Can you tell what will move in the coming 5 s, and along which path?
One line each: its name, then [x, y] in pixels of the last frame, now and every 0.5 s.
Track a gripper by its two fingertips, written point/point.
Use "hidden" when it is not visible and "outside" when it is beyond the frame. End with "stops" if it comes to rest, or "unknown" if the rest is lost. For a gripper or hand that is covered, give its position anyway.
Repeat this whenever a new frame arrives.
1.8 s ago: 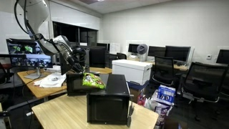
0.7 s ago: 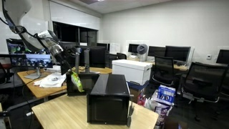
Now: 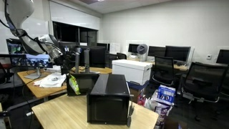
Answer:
green snack bag: [74, 85] [73, 86] [78, 84] [86, 83] [95, 84] hidden hidden hidden hidden hidden hidden
gripper: [71, 78]/[71, 78] [69, 79]/[69, 79] [74, 77]/[74, 78] [83, 77]/[83, 77] [92, 81]/[92, 81] [95, 86]/[95, 86] [96, 89]/[96, 90] [96, 87]/[94, 91] [93, 85]/[90, 90] [89, 88]/[85, 92] [82, 90]/[77, 91]

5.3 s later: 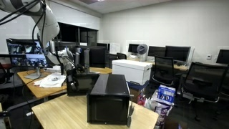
gripper: [79, 90]/[74, 88] [77, 90]/[77, 89] [76, 92]/[76, 92] [72, 92]/[72, 92] [68, 92]/[68, 92] [62, 90]/[62, 90] [58, 89]/[58, 89] [58, 89]/[58, 89] [59, 88]/[60, 91] [61, 90]/[61, 95] [68, 90]/[68, 96]

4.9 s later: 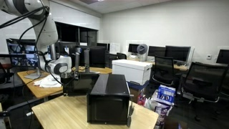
gripper: [66, 90]/[65, 96] [76, 93]/[76, 98] [79, 98]/[78, 101] [86, 97]/[86, 97] [89, 99]/[89, 99] [94, 95]/[94, 95] [93, 99]/[93, 99] [95, 99]/[95, 100] [100, 96]/[100, 96] [95, 99]/[95, 99] [91, 101]/[91, 101]

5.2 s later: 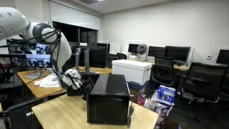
gripper: [91, 102]/[91, 102] [94, 99]/[94, 99] [95, 96]/[95, 96] [98, 95]/[98, 95] [98, 99]/[98, 99] [90, 103]/[90, 103] [90, 102]/[90, 103] [91, 100]/[91, 100] [95, 97]/[95, 97] [98, 99]/[98, 99] [99, 96]/[99, 96]

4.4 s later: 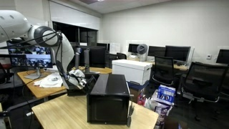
gripper: [98, 98]/[98, 99] [99, 97]/[99, 97] [101, 94]/[101, 95] [94, 95]/[94, 95] [77, 94]/[77, 94] [63, 86]/[63, 86] [58, 75]/[58, 75] [58, 68]/[57, 68] [55, 66]/[55, 66] [62, 67]/[61, 67] [64, 66]/[64, 66]

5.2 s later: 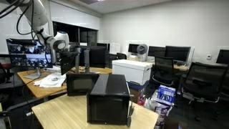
black microwave door: [83, 84] [83, 84] [83, 84] [82, 86] [85, 90] [92, 93] stops
gripper: [66, 66]/[66, 66] [71, 68]/[70, 68] [73, 70]/[73, 70] [77, 76]/[77, 76] [88, 80]/[88, 80] [92, 85]/[92, 85] [94, 86]/[94, 86] [83, 85]/[81, 87] [81, 83]/[72, 83] [86, 82]/[76, 81] [84, 80]/[74, 79]

